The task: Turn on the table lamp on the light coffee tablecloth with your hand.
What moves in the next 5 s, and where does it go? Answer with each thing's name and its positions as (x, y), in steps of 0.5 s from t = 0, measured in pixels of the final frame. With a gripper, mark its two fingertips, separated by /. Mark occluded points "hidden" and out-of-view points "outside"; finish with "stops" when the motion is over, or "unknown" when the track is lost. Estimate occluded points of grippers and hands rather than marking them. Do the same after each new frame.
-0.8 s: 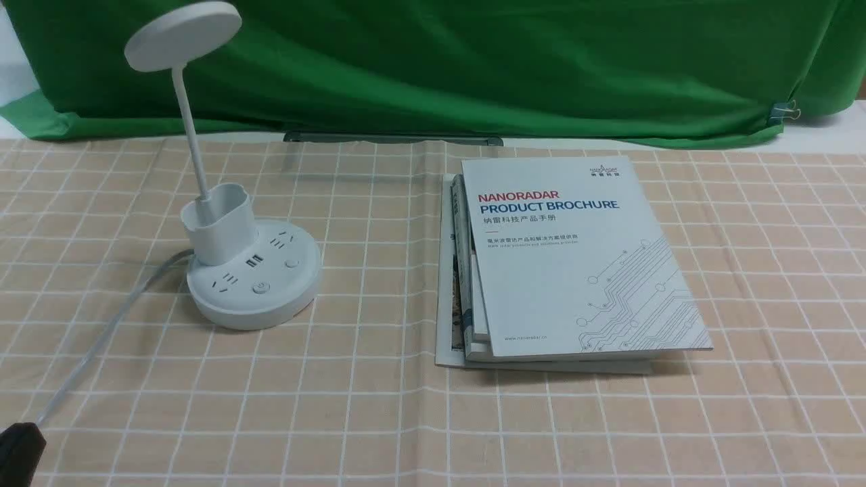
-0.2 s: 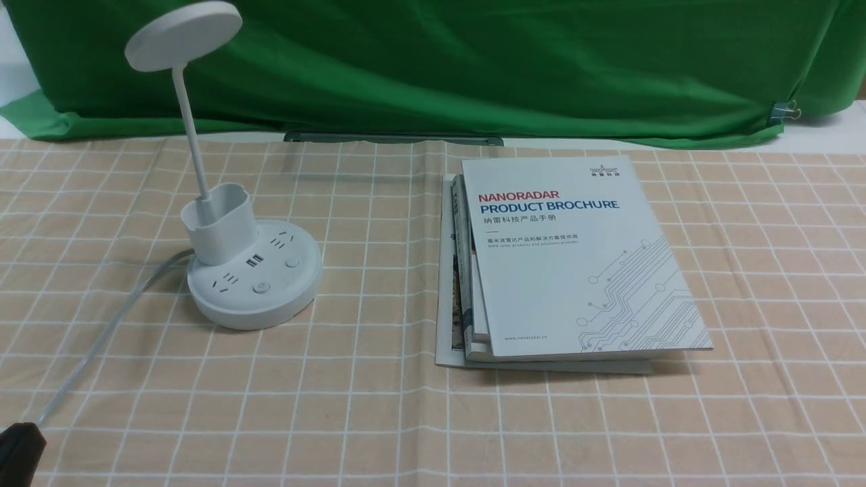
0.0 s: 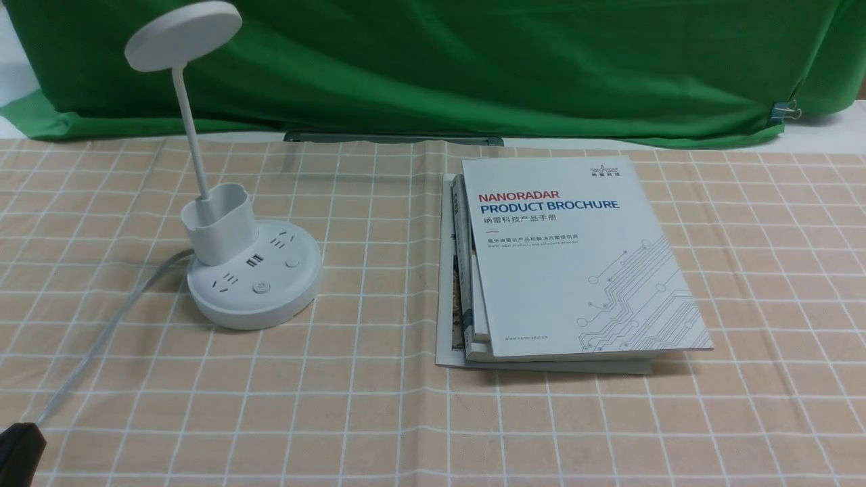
robot's left gripper: (39, 433)/(39, 433) (29, 416)/(29, 416) outside outside (273, 344)/(273, 344) (299, 242)/(299, 242) (307, 237)/(307, 237) (313, 247)/(313, 247) (315, 252)/(315, 252) (376, 224)/(376, 224) (325, 257)/(325, 257)

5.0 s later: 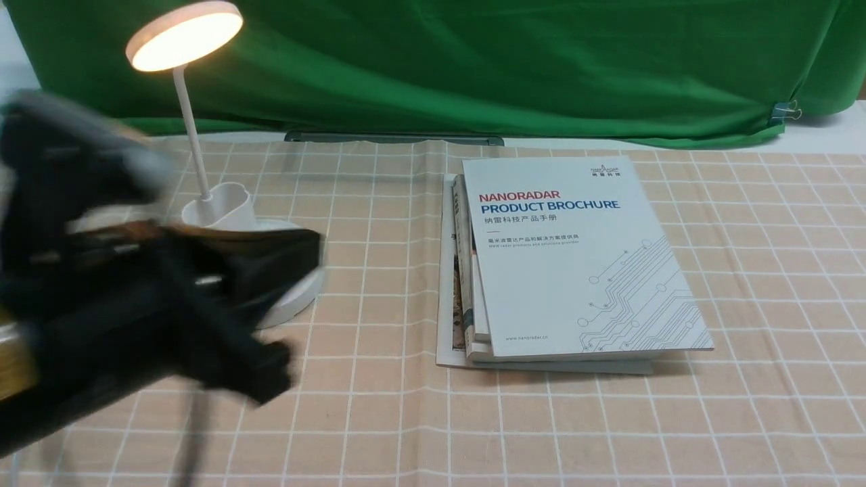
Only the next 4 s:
robot's left gripper: (325, 257)/(325, 257) (212, 250)/(212, 250) (54, 292)/(54, 292) outside (19, 437)/(19, 437) stops

